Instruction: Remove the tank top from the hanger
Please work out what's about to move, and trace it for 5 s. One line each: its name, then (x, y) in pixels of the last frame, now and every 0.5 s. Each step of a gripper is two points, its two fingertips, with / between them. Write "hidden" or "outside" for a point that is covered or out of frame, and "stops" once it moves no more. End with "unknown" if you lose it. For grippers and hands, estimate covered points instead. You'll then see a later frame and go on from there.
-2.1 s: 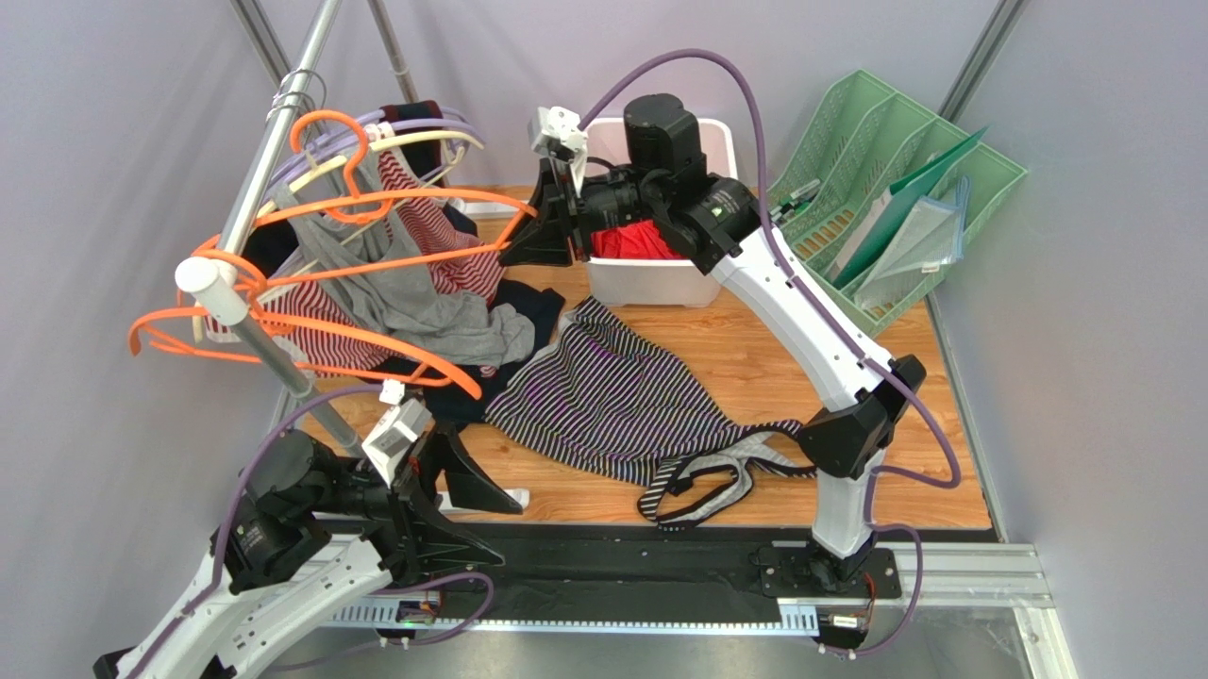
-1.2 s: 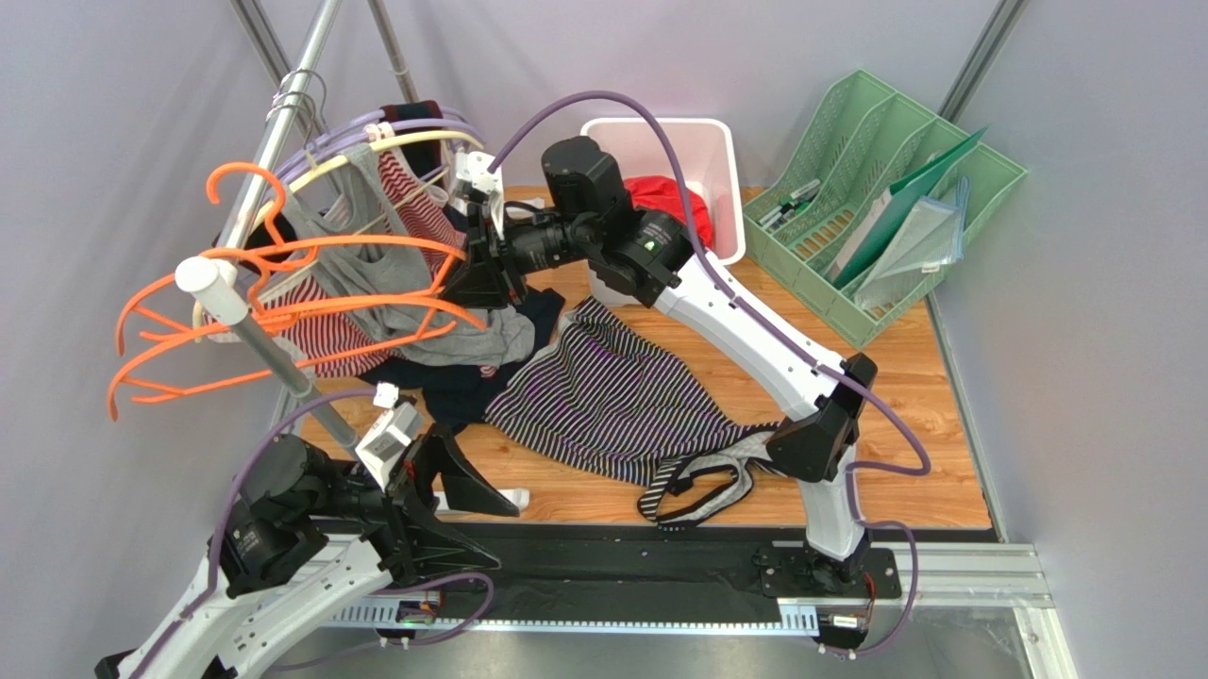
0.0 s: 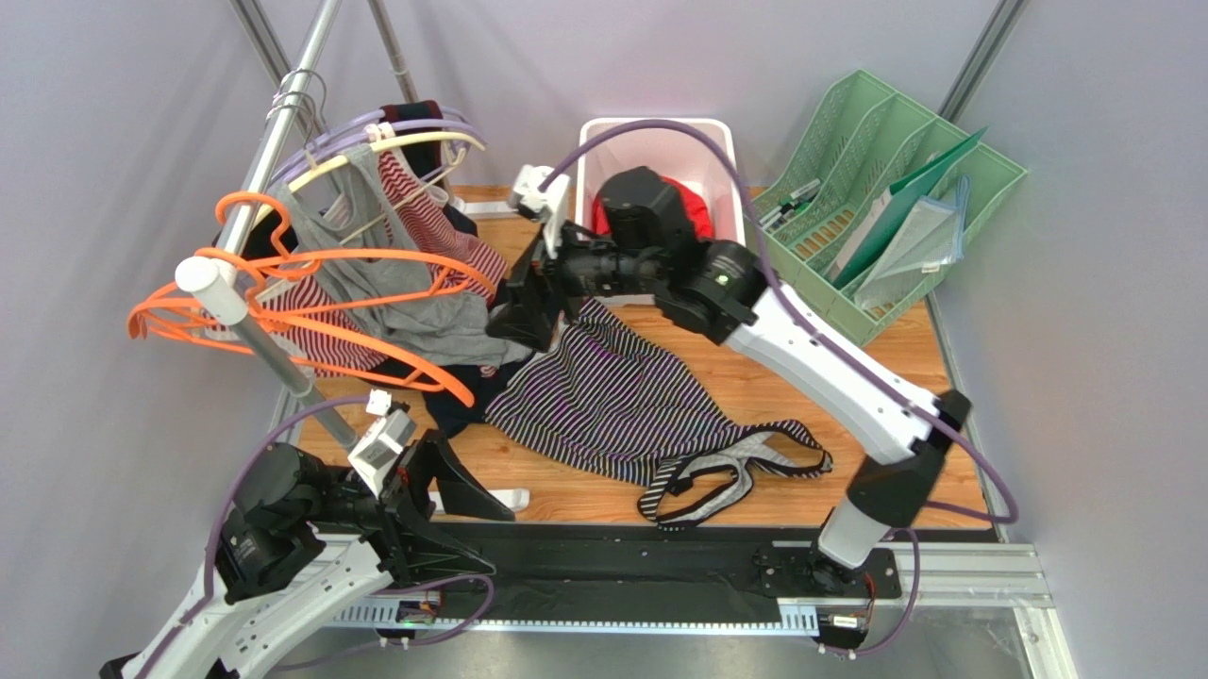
black and white striped tank top: (632, 409) (632, 409) (632, 409) (626, 410) (608, 386) (615, 272) (653, 140) (646, 187) (681, 200) (655, 211) (657, 211)
robot's left gripper: (515, 516)/(497, 562) (517, 518)/(500, 563) (517, 521)/(500, 566) (517, 520)/(500, 566) (518, 520)/(500, 566) (521, 518)/(504, 563) (531, 510)/(518, 553) (534, 505)/(524, 546) (547, 495)/(538, 534) (536, 496)/(527, 537) (512, 510)/(504, 553)
robot's right gripper: (490, 325)/(514, 270) (639, 307)/(694, 295) (613, 425)/(657, 402) (608, 443)/(652, 420) (627, 427)/(627, 427) (656, 182)/(656, 182) (650, 73)/(650, 73) (687, 152)/(687, 152) (685, 157)/(685, 157) (649, 212)/(676, 214) (608, 153)/(653, 142)

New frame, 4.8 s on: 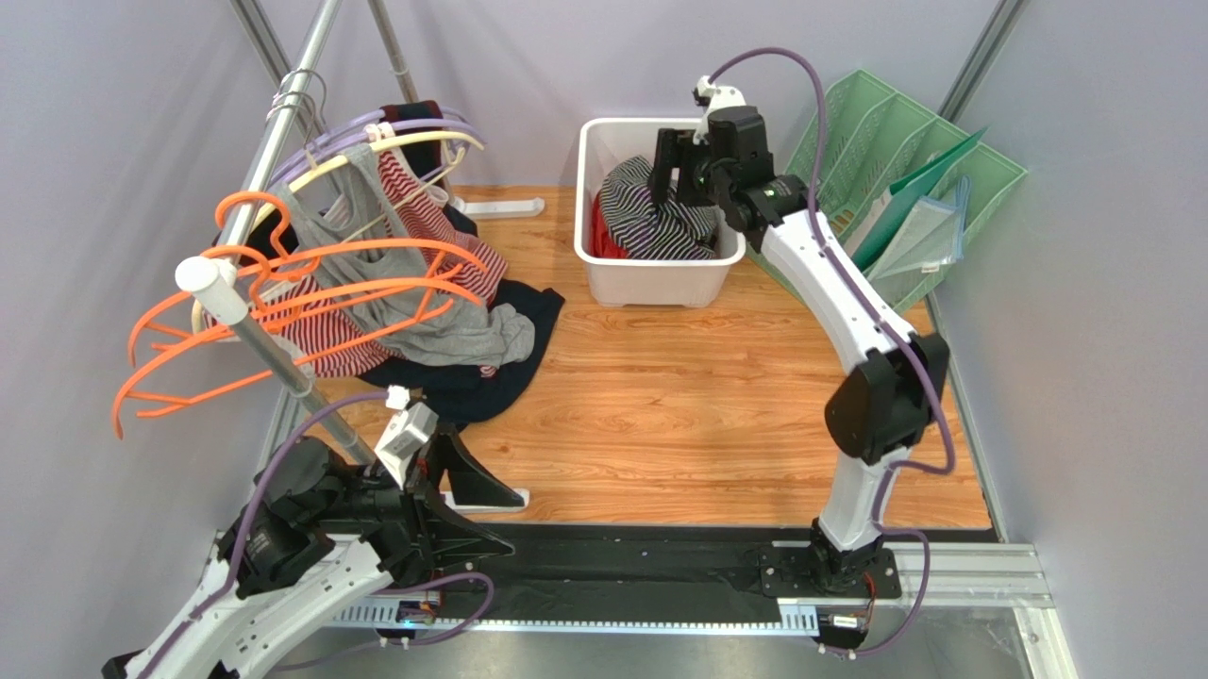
orange plastic hanger: (302, 275) (304, 277) (306, 277) (308, 277) (308, 277) (306, 277) (304, 277) (304, 277) (299, 276) (289, 280) (273, 291)
cream hanger with metal hook: (351, 185) (351, 185) (351, 185) (351, 185) (351, 185) (351, 185) (351, 185) (351, 185) (347, 186) (311, 192) (272, 204)
robot's left gripper: (524, 502)/(516, 544) (506, 516)/(497, 558) (506, 517)/(496, 559) (506, 518)/(496, 561) (504, 523)/(495, 564) (500, 524)/(491, 567) (497, 527)/(488, 569) stops
robot's right gripper: (651, 182)/(695, 181) (541, 156)/(575, 130) (468, 177)/(495, 148) (421, 159)/(448, 131) (421, 147)/(444, 122) (408, 150)/(429, 127) (393, 149)/(414, 125) (387, 146)/(401, 130) (386, 146)/(402, 127) (386, 148)/(391, 141) (391, 152)/(391, 152)

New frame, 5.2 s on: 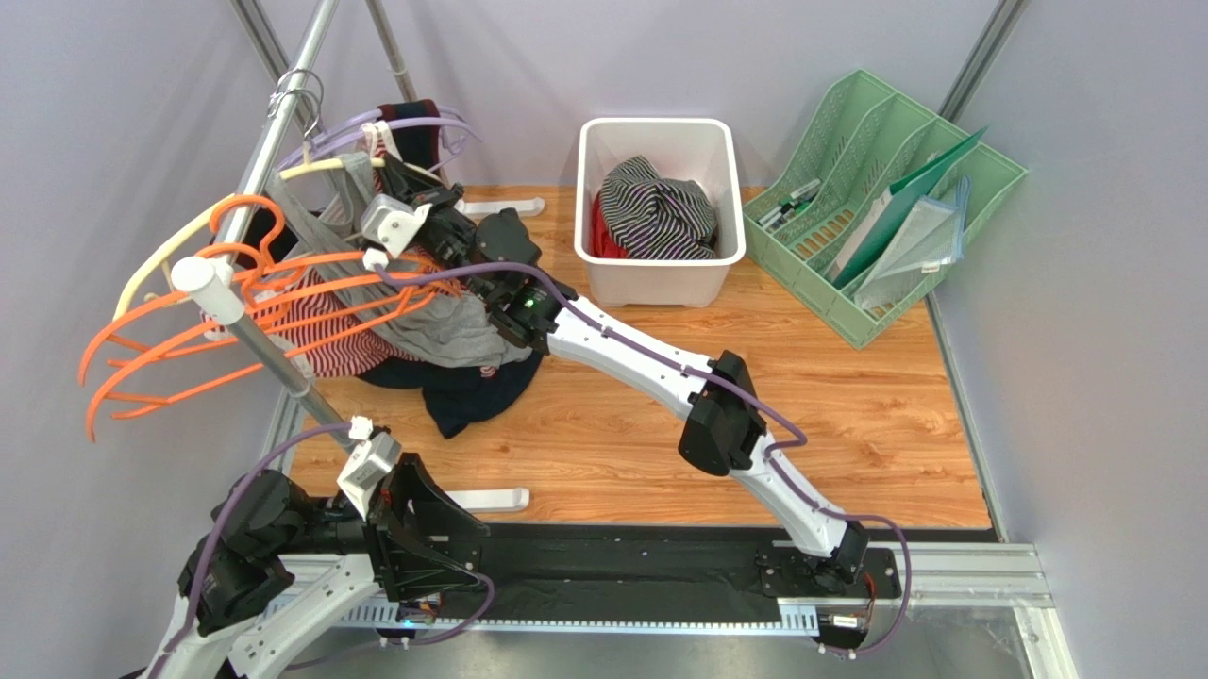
orange plastic hanger: (264, 294) (283, 288) (296, 286) (320, 281) (285, 283) (304, 286) (289, 287) (293, 282) stops
grey tank top: (406, 285) (408, 278) (417, 279) (450, 280) (493, 276) (550, 282) (565, 309) (570, 326) stops
cream hanger with metal hook: (274, 209) (289, 198) (321, 198) (404, 197) (461, 191) (542, 219) (556, 246) (558, 259) (564, 266) (564, 269) (553, 270)
robot's left gripper: (488, 531)/(480, 574) (485, 532)/(475, 576) (470, 535)/(456, 584) (464, 533)/(438, 592) (503, 505)/(472, 561) (532, 372)/(515, 432) (640, 201)/(663, 240) (628, 198)/(658, 222) (629, 210)/(651, 224) (625, 217)/(642, 227) (602, 210)/(623, 222)
robot's right gripper: (388, 156)/(388, 156) (405, 136)/(405, 136) (437, 146)/(437, 146) (506, 160)/(506, 160) (571, 168)/(571, 168) (650, 220)/(650, 220) (675, 246)/(675, 246) (690, 267)/(690, 267) (686, 268)/(686, 268) (683, 276)/(683, 276) (682, 277)/(682, 277)

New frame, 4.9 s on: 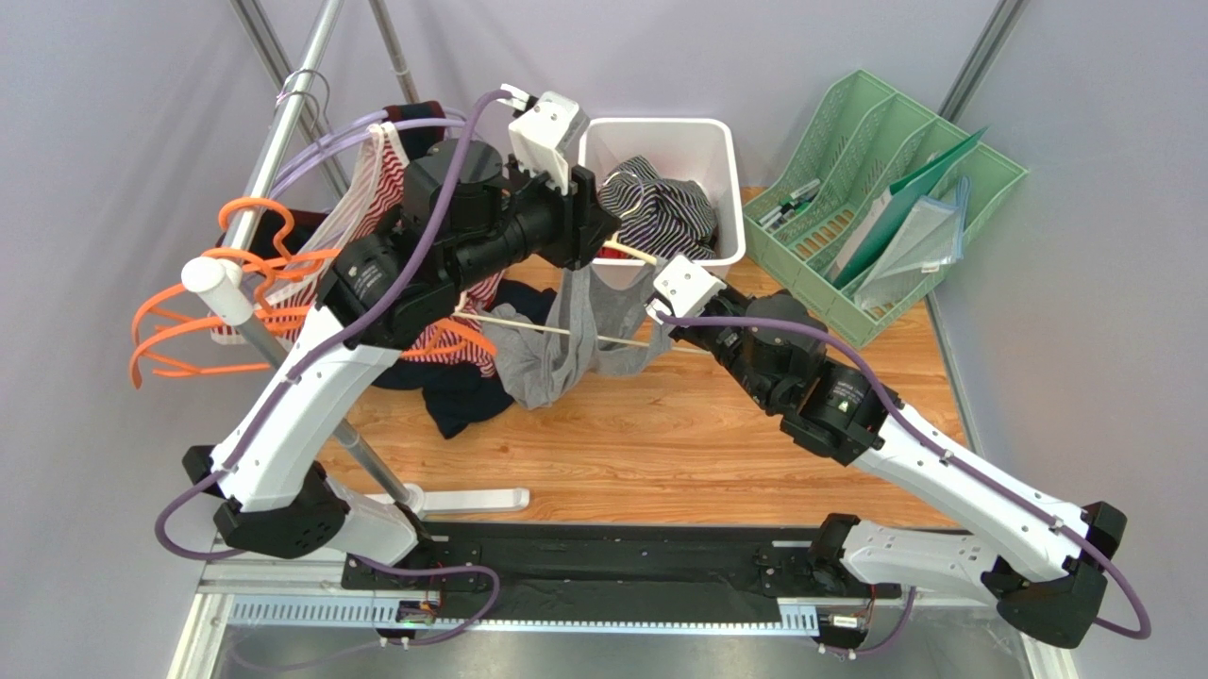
grey tank top: (570, 334) (568, 336) (568, 334) (563, 323) (561, 328) (567, 329) (590, 323) (579, 348) (543, 365) (544, 379) (549, 384)
cream hanger with metal hook: (551, 268) (561, 277) (570, 281) (574, 279) (563, 290) (556, 297) (553, 302) (556, 303) (557, 307) (573, 346) (579, 361)
robot's left gripper: (599, 209)/(621, 221) (621, 223)/(639, 233) (635, 227)/(635, 227) (612, 214)/(612, 214) (607, 222)/(607, 222) (599, 227)/(599, 227) (577, 231)/(577, 231) (576, 234)/(576, 234) (590, 241)/(590, 241) (622, 294)/(622, 294) (630, 306)/(630, 306)
robot's right gripper: (684, 276)/(684, 276) (679, 280)/(679, 280) (684, 280)/(686, 277) (699, 296)/(736, 279) (633, 305)/(675, 285) (660, 287)/(660, 287) (747, 283)/(747, 283) (710, 333)/(737, 329) (738, 337)/(783, 322) (679, 388)/(703, 356) (667, 412)/(667, 410)

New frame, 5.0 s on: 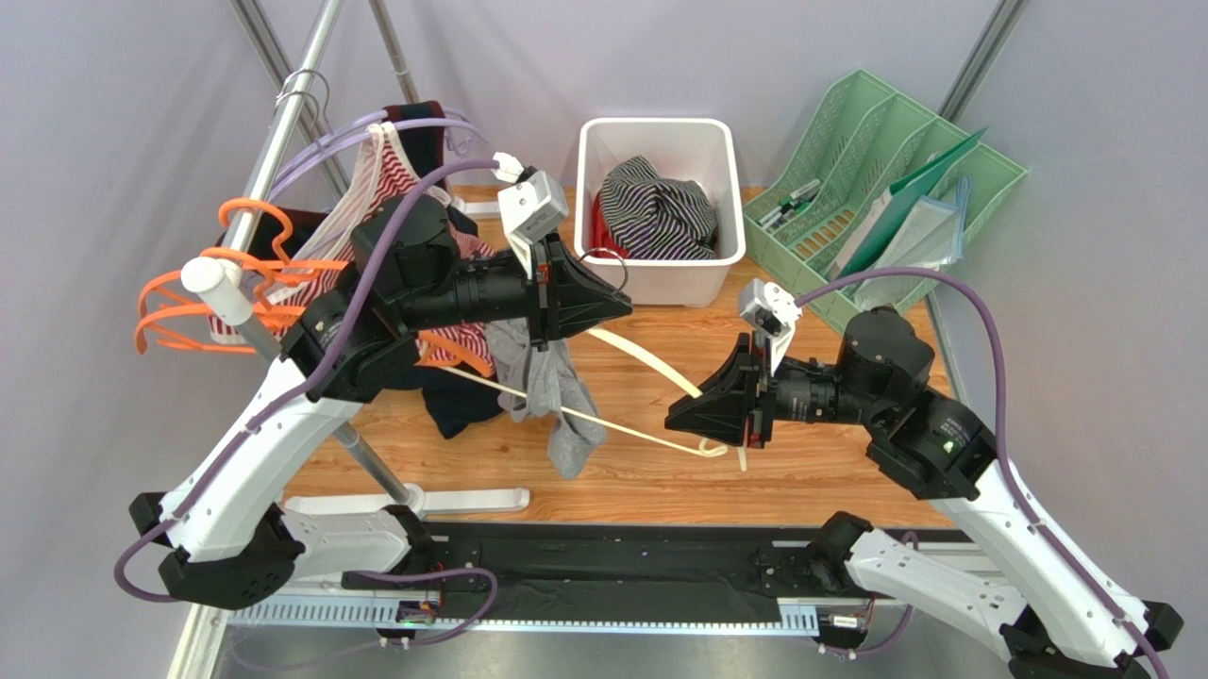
orange plastic hanger: (308, 283) (304, 272) (297, 275) (295, 267) (296, 271) (301, 277) (309, 283) (311, 287) (311, 286) (290, 302) (271, 320)
grey tank top: (549, 385) (574, 369) (584, 344) (592, 337) (551, 311) (571, 358) (540, 424) (530, 437) stops
cream hanger with metal hook: (579, 362) (622, 331) (644, 304) (662, 307) (706, 334) (790, 272) (664, 310) (578, 297) (505, 262) (420, 252) (350, 251)
robot's left gripper: (631, 306)/(631, 307) (575, 261)/(594, 307) (617, 269)/(643, 305) (624, 278)/(624, 278) (552, 196)/(552, 196) (605, 294)/(605, 294) (568, 447)/(568, 447) (544, 503)/(544, 503) (535, 494)/(535, 494) (528, 486)/(528, 486) (527, 483)/(527, 483)
robot's right gripper: (667, 414)/(667, 411) (688, 395)/(689, 393) (718, 382)/(719, 379) (727, 388)/(729, 386) (781, 435)/(783, 432) (845, 385)/(847, 384) (721, 365)/(724, 362) (656, 324)/(658, 321) (595, 273)/(596, 270) (534, 269)/(533, 266) (477, 255)/(477, 252)

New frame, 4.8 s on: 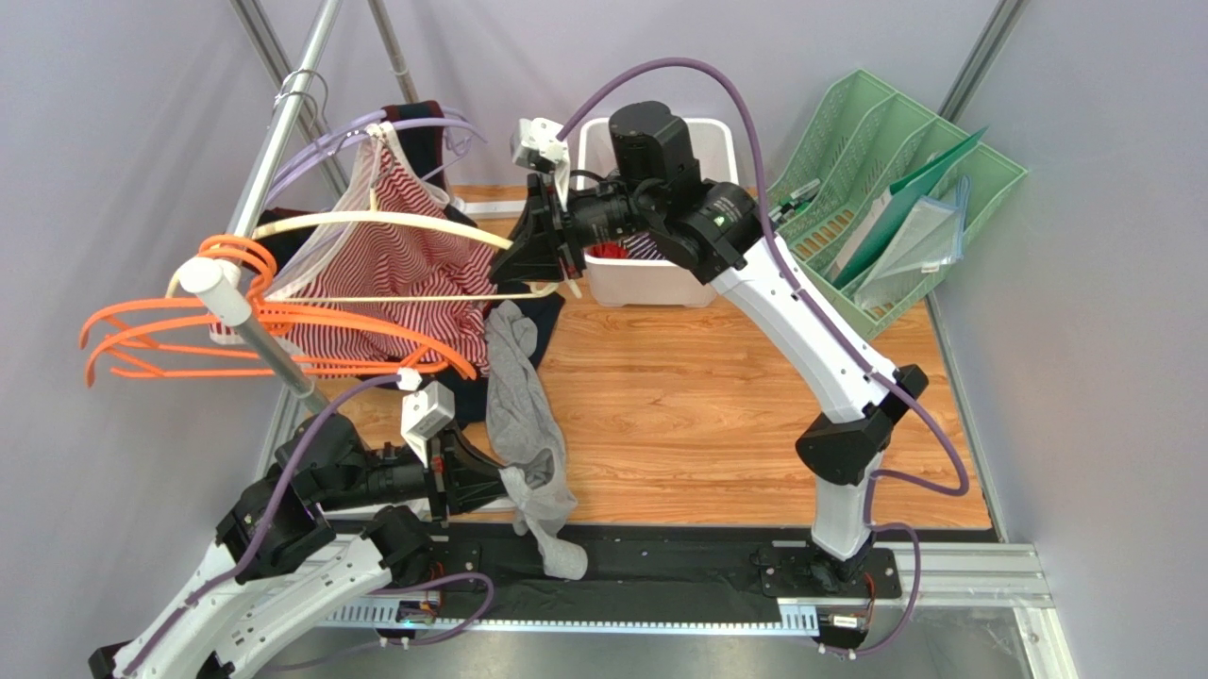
orange plastic hanger: (264, 323) (280, 317) (270, 317) (292, 317) (302, 315) (301, 314) (305, 318) (304, 320) (304, 318) stops
grey tank top: (528, 441) (528, 441) (528, 441) (528, 441) (528, 441) (528, 441) (528, 441) (526, 439) (539, 434) (634, 410) (662, 416)
cream hanger with metal hook: (374, 255) (320, 246) (269, 270) (269, 287) (275, 293) (285, 289) (307, 282) stops
robot's left gripper: (527, 483)/(527, 483) (527, 483)/(527, 483) (527, 483)/(527, 483) (527, 483)/(527, 483) (527, 483)/(527, 483) (527, 483)/(527, 483) (527, 482)/(527, 482) (529, 489)/(529, 489) (571, 428)/(571, 428) (671, 305)/(671, 305) (696, 282)/(696, 282)
robot's right gripper: (495, 268)/(495, 264) (456, 251)/(456, 248) (405, 287)/(406, 284) (403, 302)/(403, 298) (399, 304)/(399, 300) (399, 303)/(400, 287) (426, 299)/(446, 246) (532, 294)/(566, 240) (632, 332)/(679, 294) (708, 360)/(761, 337) (716, 381)/(767, 363)

